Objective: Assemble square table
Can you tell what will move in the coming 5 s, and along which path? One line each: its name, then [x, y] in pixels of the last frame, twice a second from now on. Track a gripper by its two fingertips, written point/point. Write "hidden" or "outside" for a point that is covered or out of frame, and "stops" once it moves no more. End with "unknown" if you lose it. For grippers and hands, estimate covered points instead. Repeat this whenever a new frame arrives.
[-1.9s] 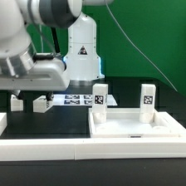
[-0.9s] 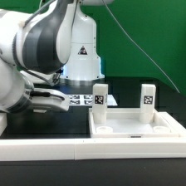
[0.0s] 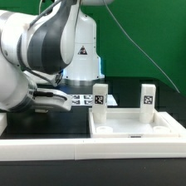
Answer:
white table leg with tags: [44, 104] [44, 101] [43, 96] [41, 94] [42, 93] [51, 93] [64, 92] [79, 90] [97, 91] [112, 92] [127, 93]
gripper: [36, 108]/[46, 108] [35, 105]/[46, 105] [34, 100]/[46, 100] [34, 95]/[47, 95] [28, 91]/[42, 91] [37, 87]/[52, 87] [50, 84]/[65, 85] [70, 80]/[85, 80] [88, 77]/[104, 78] [112, 78]/[128, 78] [121, 78]/[137, 78]

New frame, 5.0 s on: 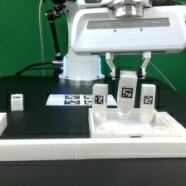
white table leg with tags: [127, 93] [146, 94] [149, 95] [158, 96] [169, 99] [169, 101] [167, 103] [165, 105] [166, 105] [167, 105] [169, 105]
gripper: [121, 78]/[137, 78] [139, 79]/[155, 78] [140, 79]/[157, 78] [152, 81]/[168, 79] [162, 81]/[178, 80] [164, 88]/[180, 87] [158, 89]/[174, 88] [160, 90]/[175, 89] [161, 90]/[176, 89] [160, 90]/[175, 89] [163, 90]/[179, 89]

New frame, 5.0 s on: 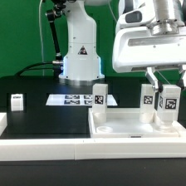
white table leg with tags: [169, 105] [169, 105] [169, 104] [167, 105] [166, 105] [164, 107] [164, 110] [164, 112] stops
gripper: [163, 90]/[179, 89] [162, 90]/[178, 89] [165, 89]/[180, 88] [162, 89]/[178, 88] [160, 89]/[175, 89] [159, 92]/[174, 92] [160, 98]/[174, 97] [160, 98]/[175, 97] [151, 98]/[183, 97] [151, 92]/[184, 91] [151, 93]/[183, 91]

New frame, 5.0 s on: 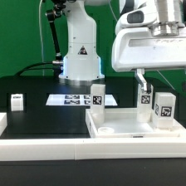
gripper: [151, 93]/[183, 91] [150, 95]/[182, 93] [148, 99]/[181, 97] [153, 101]/[176, 99] [157, 100]/[172, 100] [158, 100]/[173, 101] [161, 100]/[172, 102] [165, 99]/[173, 102] [158, 100]/[179, 106] [154, 101]/[184, 106] [152, 102]/outside

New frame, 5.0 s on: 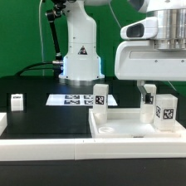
gripper: [152, 102]/outside [151, 103]/[184, 102] [160, 103]/[175, 102] [159, 103]/[175, 103] [159, 102]/[174, 104] [163, 102]/[173, 105] [164, 102]/[171, 105] [158, 100]/[178, 107] [154, 101]/[184, 106] [150, 102]/[184, 105] [148, 104]/[181, 103]

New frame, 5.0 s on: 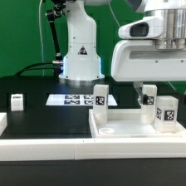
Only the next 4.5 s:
gripper: [148, 104]/[181, 103] [156, 104]/[172, 104] [156, 104]/[172, 104] [159, 104]/[173, 105] [160, 103]/[171, 106] [163, 104]/[170, 107] [164, 103]/[175, 108] [156, 99]/[184, 105] [150, 101]/[184, 105] [150, 104]/[183, 105]

